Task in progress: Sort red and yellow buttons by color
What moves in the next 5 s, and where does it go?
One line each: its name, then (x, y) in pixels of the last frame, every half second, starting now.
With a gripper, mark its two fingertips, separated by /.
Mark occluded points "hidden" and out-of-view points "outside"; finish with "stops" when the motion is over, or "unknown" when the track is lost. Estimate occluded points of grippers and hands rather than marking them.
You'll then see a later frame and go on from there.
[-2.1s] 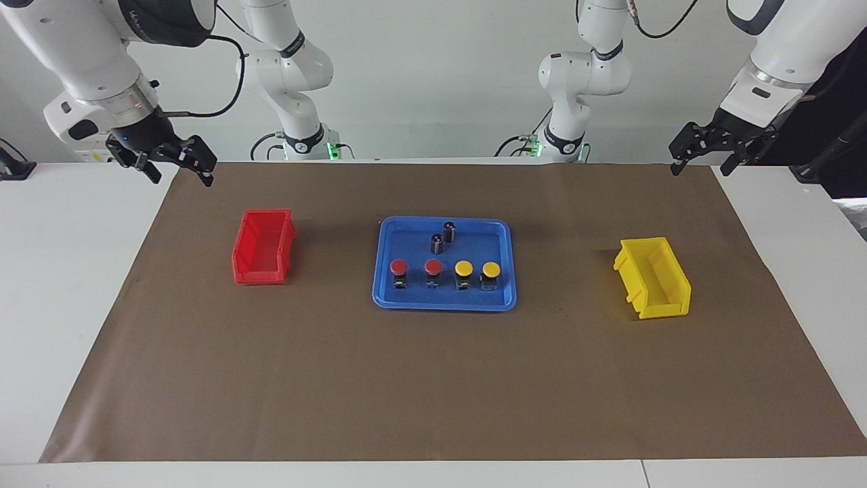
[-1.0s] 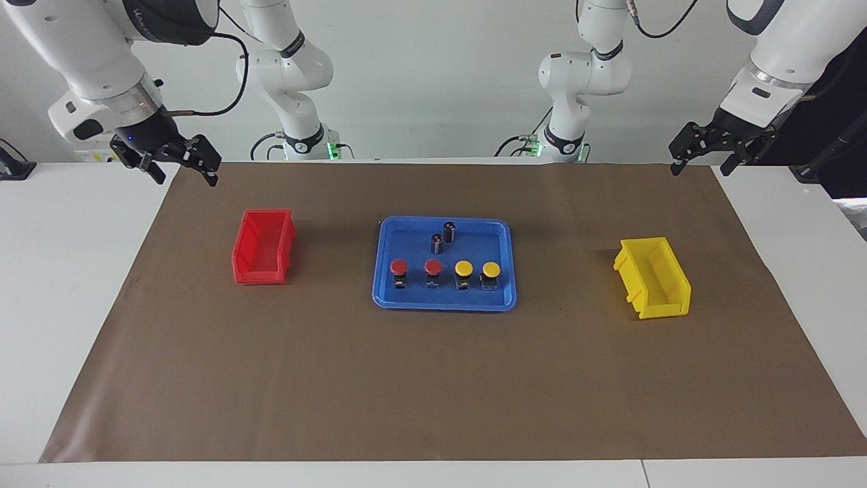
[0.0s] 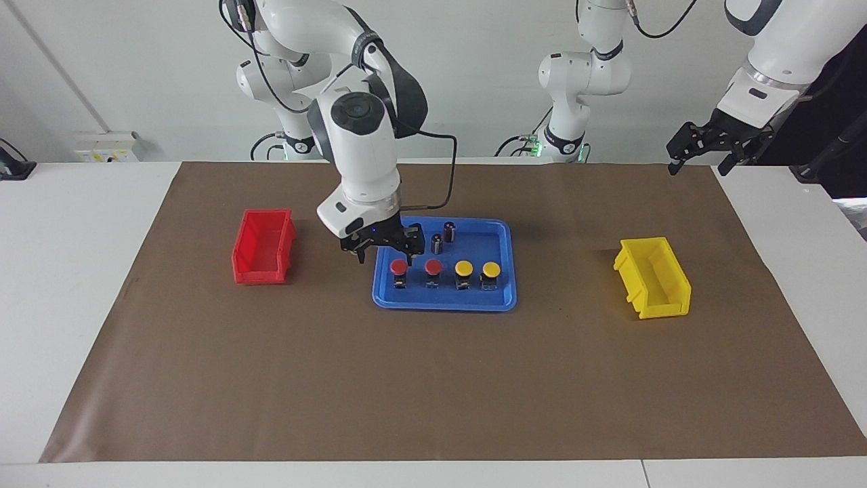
red push button: (400, 274) (400, 274) (400, 274) (400, 274) (400, 274) (354, 252) (301, 234) (259, 225) (263, 234) stops
robot's left gripper: (675, 171)/(722, 171) (675, 171)/(722, 171) (676, 172)/(722, 171) (676, 178)/(722, 177) (672, 181)/(717, 180) (609, 221)/(651, 218) (508, 276)/(544, 269) (478, 280)/(513, 272) (475, 280)/(503, 273) (475, 276)/(502, 270) (479, 274)/(503, 268)
robot's right gripper: (363, 260)/(407, 263) (375, 274)/(414, 276) (379, 273)/(412, 274) (382, 270)/(411, 271) (389, 272)/(406, 272) (363, 257)/(381, 256) (231, 207)/(250, 204) (248, 221)/(265, 219) (254, 234)/(271, 232) stops

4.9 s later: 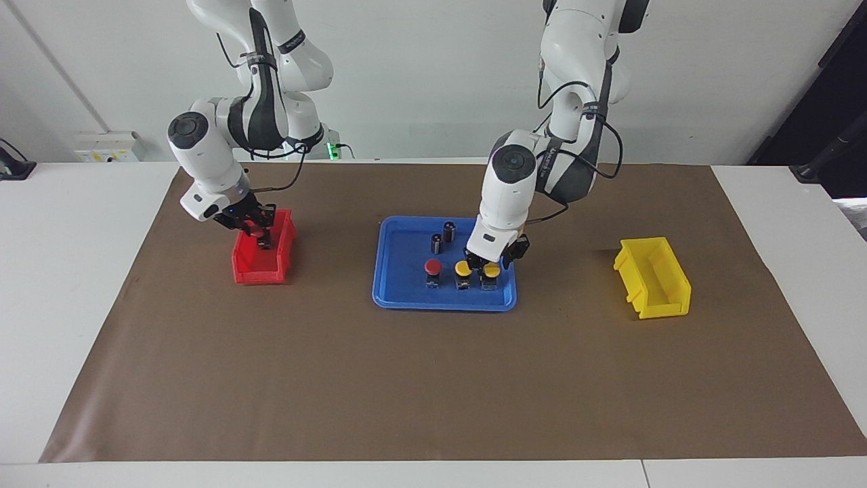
red push button: (432, 274) (432, 274) (432, 274) (432, 274) (432, 274) (432, 274) (432, 274) (432, 274) (423, 272) (406, 269) (362, 256)
yellow push button: (490, 275) (490, 275) (490, 275) (532, 252) (612, 237) (653, 254) (655, 262) (654, 262) stops
robot's left gripper: (479, 274)/(503, 268) (480, 274)/(502, 268) (484, 273)/(499, 269) (504, 247)/(521, 243) (624, 221)/(641, 217) (654, 248)/(671, 246) (656, 254)/(673, 252) (652, 256)/(668, 254) (645, 258)/(660, 257) (646, 260)/(683, 257) (671, 238)/(715, 237)
robot's right gripper: (251, 234)/(267, 233) (253, 235)/(269, 234) (251, 234)/(271, 233) (240, 228)/(263, 226) (262, 230)/(295, 227) (385, 262)/(417, 261) (412, 271)/(442, 270) (417, 271)/(445, 269) (418, 271)/(444, 269) (421, 270)/(437, 269) (334, 247)/(353, 246)

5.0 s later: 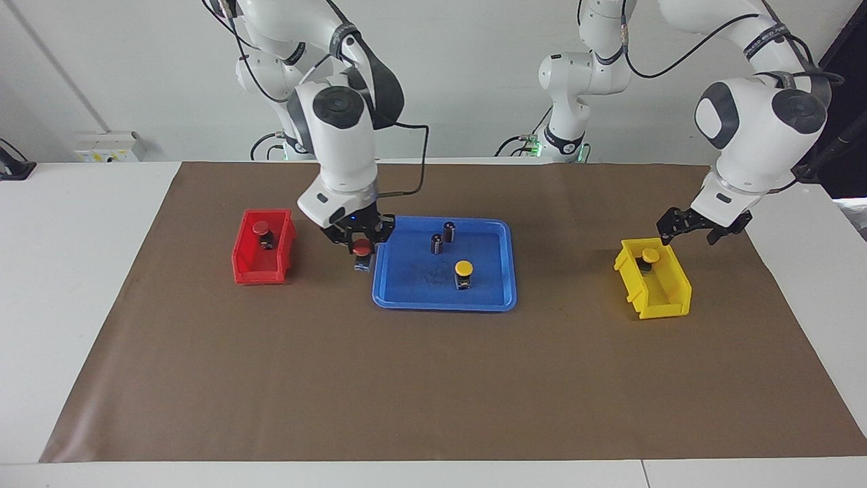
red push button: (362, 256) (259, 241) (251, 245) (256, 250) (260, 254) stops
yellow push button: (463, 275) (463, 275) (463, 275) (463, 275) (463, 275) (464, 275) (466, 274) (510, 276) (625, 287) (685, 289) (672, 290)
robot's left gripper: (671, 238)/(715, 237) (671, 195)/(718, 196) (533, 224)/(576, 220) (458, 264)/(496, 260) (448, 269)/(484, 264) (450, 275)/(480, 270) (457, 276)/(473, 273) (485, 275)/(501, 271) (620, 284)/(638, 280) (686, 286)/(704, 284) (669, 287)/(687, 285)
robot's right gripper: (333, 247)/(352, 246) (242, 234)/(262, 232) (239, 241)/(257, 239) (244, 246)/(262, 243) (251, 252)/(268, 249) (252, 254)/(269, 251) (248, 255)/(272, 251) (231, 246)/(264, 240) (187, 194)/(235, 190) (154, 172)/(206, 170) (156, 179)/(206, 177)

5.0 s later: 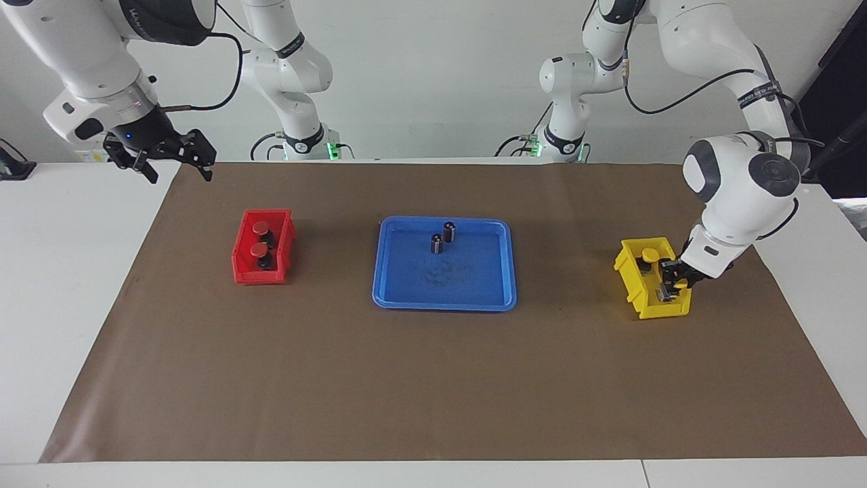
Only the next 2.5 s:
robot's left gripper: (669, 287)/(687, 285) (667, 282)/(684, 281) (658, 285)/(675, 284) (655, 290)/(674, 289) (651, 285)/(692, 284) (665, 255)/(711, 256)

